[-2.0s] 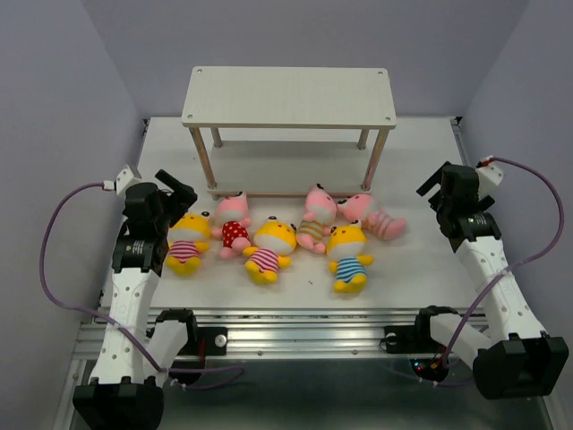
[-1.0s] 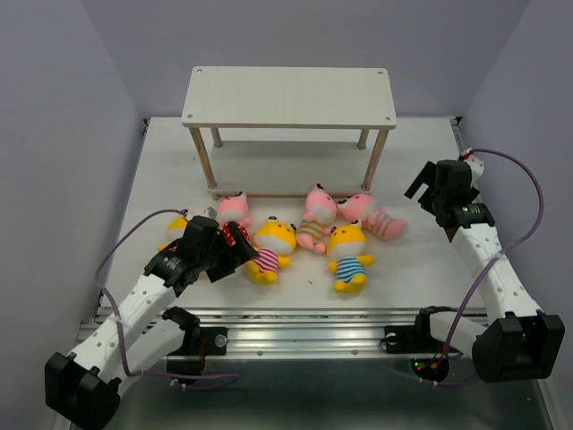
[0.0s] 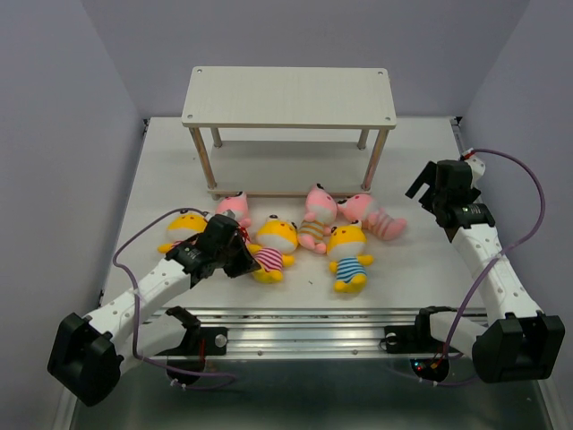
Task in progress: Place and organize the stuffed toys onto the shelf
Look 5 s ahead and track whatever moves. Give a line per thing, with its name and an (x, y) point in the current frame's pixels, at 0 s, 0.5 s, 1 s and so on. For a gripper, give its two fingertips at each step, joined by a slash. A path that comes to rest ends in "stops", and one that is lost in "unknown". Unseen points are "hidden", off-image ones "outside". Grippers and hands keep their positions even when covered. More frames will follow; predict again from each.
yellow plush with pink-striped shirt: (273, 248) (270, 236) (261, 199) (259, 178) (260, 169) (257, 166) (252, 161) (249, 159) stops
robot's left gripper: (259, 266)/(259, 266) (262, 245)/(262, 245) (258, 212)/(258, 212) (262, 185)/(262, 185) (262, 178)/(262, 178) (255, 180)/(255, 180) (248, 176)/(248, 176) (243, 173)/(243, 173) (235, 180)/(248, 172) (228, 179)/(251, 166) (224, 209)/(247, 197)
robot's right gripper: (416, 190)/(444, 207) (416, 190)/(444, 207) (419, 189)/(447, 206) (418, 189)/(447, 206) (417, 189)/(446, 206) (418, 188)/(446, 206) (416, 189)/(444, 206) (416, 189)/(444, 206) (415, 190)/(443, 207) (413, 189)/(441, 206) (388, 211)/(419, 220)

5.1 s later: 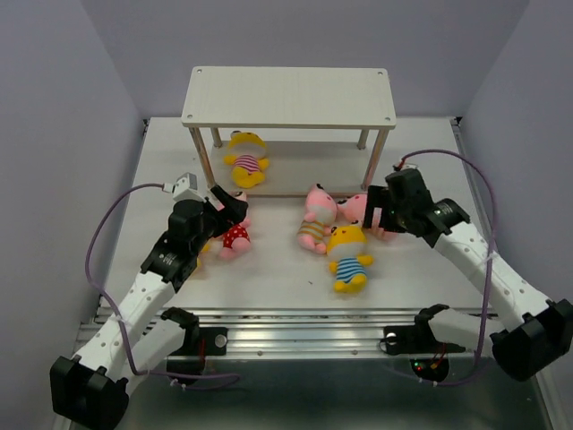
yellow plush with blue-striped shirt: (348, 256) (348, 256) (348, 256) (346, 256) (343, 250) (328, 227) (304, 190) (298, 176) (297, 169) stops
robot's left gripper: (222, 215)/(245, 203) (216, 222)/(240, 210) (214, 223)/(238, 210) stops
robot's right gripper: (369, 219)/(401, 223) (345, 277)/(377, 269) (347, 287)/(370, 281) (355, 286)/(360, 284) (355, 274)/(355, 274) (342, 247)/(342, 247) (309, 210)/(309, 210) (296, 193)/(296, 193) (300, 186)/(300, 186) (300, 188)/(301, 188) (294, 187)/(294, 187)

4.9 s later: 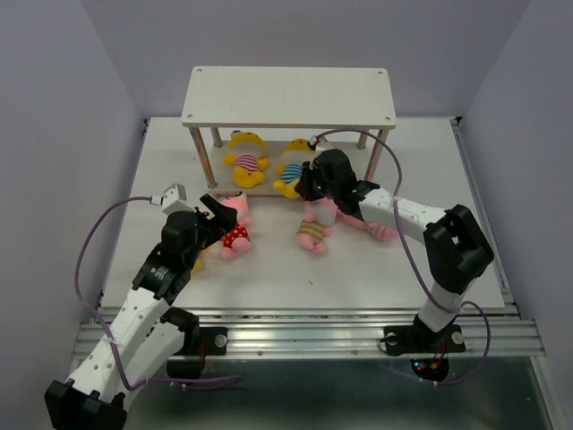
yellow plush with pink-striped shirt: (187, 243) (187, 243) (187, 243) (187, 243) (187, 243) (187, 243) (187, 243) (187, 243) (187, 243) (188, 243) (193, 233)
robot's left gripper: (210, 223)/(234, 210) (210, 223)/(234, 210) (210, 223)/(234, 210) (210, 223)/(234, 210) (210, 224)/(234, 210) (207, 235)/(230, 218) (181, 247)/(203, 223) (169, 255)/(192, 232) (176, 265)/(195, 250) (178, 266)/(194, 254) (192, 253)/(192, 253)
robot's right gripper: (296, 188)/(296, 188) (291, 188)/(291, 188) (296, 188)/(297, 188) (299, 186)/(303, 185) (296, 188)/(307, 185) (293, 187)/(316, 180) (290, 214)/(313, 204) (282, 223)/(305, 210) (286, 222)/(310, 209) (292, 221)/(317, 209) (292, 221)/(317, 208)

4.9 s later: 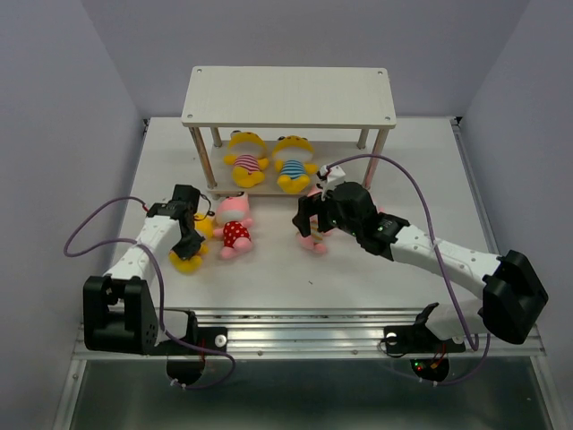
yellow plush with pink-striped shirt: (191, 242) (201, 197) (231, 191) (243, 189) (246, 189) (255, 192) (269, 200) (298, 174) (317, 168) (334, 165) (340, 161)
robot's left gripper: (190, 256)/(190, 256) (202, 224)/(202, 224) (237, 216)/(237, 216) (249, 218)/(249, 218) (250, 218)/(250, 218) (251, 219)/(254, 215) (242, 219)/(262, 197) (227, 211)/(250, 192) (224, 215)/(248, 197) stops
robot's right gripper: (293, 220)/(318, 208) (278, 233)/(297, 216) (246, 245)/(266, 227) (247, 233)/(265, 220) (247, 228)/(264, 216) (257, 220)/(257, 220) (273, 225)/(273, 225) (308, 196)/(309, 195) (331, 183)/(332, 182) (334, 188)/(336, 187) (339, 180)/(340, 179)

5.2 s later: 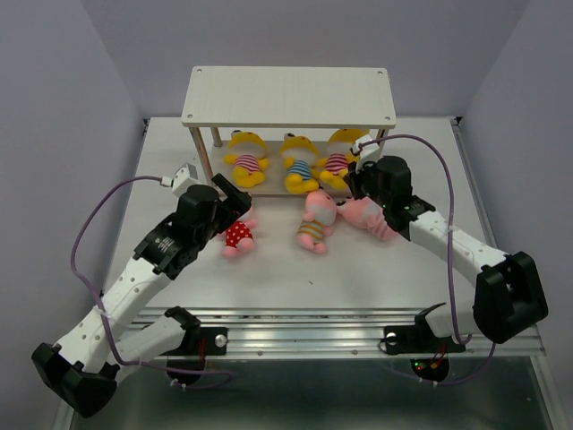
robot's left gripper: (225, 215)/(249, 197) (227, 215)/(251, 197) (228, 215)/(253, 197) (229, 215)/(253, 198) (229, 217)/(254, 199) (235, 216)/(259, 199) (236, 219)/(261, 203) (229, 219)/(253, 203) (229, 219)/(253, 203) (229, 220)/(253, 203) (220, 238)/(245, 220)
robot's right gripper: (343, 176)/(344, 175) (345, 180)/(346, 180) (338, 184)/(339, 183) (336, 184)/(340, 181) (334, 181)/(351, 172) (328, 192)/(352, 180) (303, 200)/(330, 192) (304, 191)/(333, 187) (325, 180)/(354, 180) (320, 178)/(349, 175) (326, 191)/(355, 187)

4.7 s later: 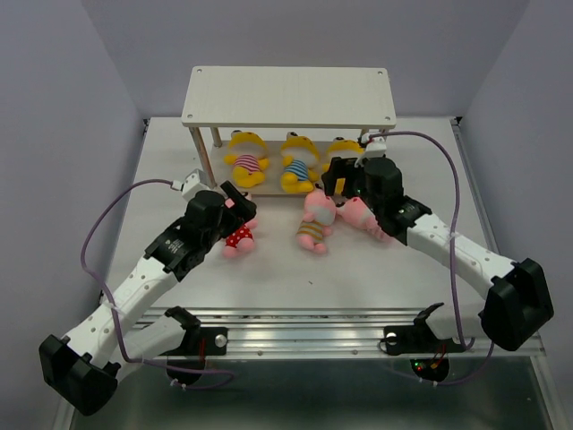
pink plush with red polka-dot dress: (236, 225) (236, 225) (236, 225) (235, 225) (233, 224) (199, 187) (173, 111) (224, 71) (222, 75) (221, 80) (227, 77)
robot's left gripper: (229, 221)/(254, 205) (215, 255)/(240, 236) (212, 265)/(233, 244) (219, 261)/(233, 246) (227, 251)/(227, 251) (190, 202)/(190, 202) (155, 152)/(155, 152) (210, 92)/(210, 92) (211, 93)/(211, 93) (209, 96)/(209, 96) (214, 97)/(214, 97)
robot's right gripper: (322, 175)/(351, 172) (329, 199)/(358, 195) (329, 200)/(358, 196) (330, 200)/(359, 196) (334, 199)/(364, 196) (339, 202)/(369, 198) (341, 202)/(371, 199) (342, 200)/(373, 197) stops

